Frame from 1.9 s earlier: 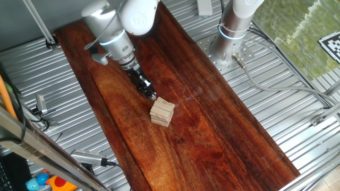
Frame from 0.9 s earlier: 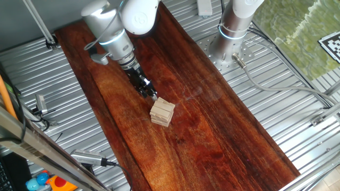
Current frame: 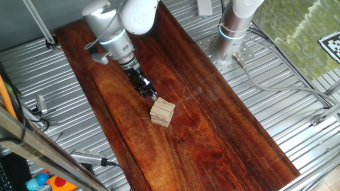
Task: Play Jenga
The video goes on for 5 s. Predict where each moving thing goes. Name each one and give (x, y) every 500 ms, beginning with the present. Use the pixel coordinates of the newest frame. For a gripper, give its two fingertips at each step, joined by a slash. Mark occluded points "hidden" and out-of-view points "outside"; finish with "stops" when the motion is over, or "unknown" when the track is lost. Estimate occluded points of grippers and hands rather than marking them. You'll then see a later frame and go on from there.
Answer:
gripper: (155, 100)/(147, 97) (155, 100)/(147, 97) (157, 100)/(149, 97) (159, 99)/(151, 96) (160, 98)/(152, 96) (160, 98)/(154, 96) (157, 98)/(152, 97) (155, 99)/(148, 96) stops

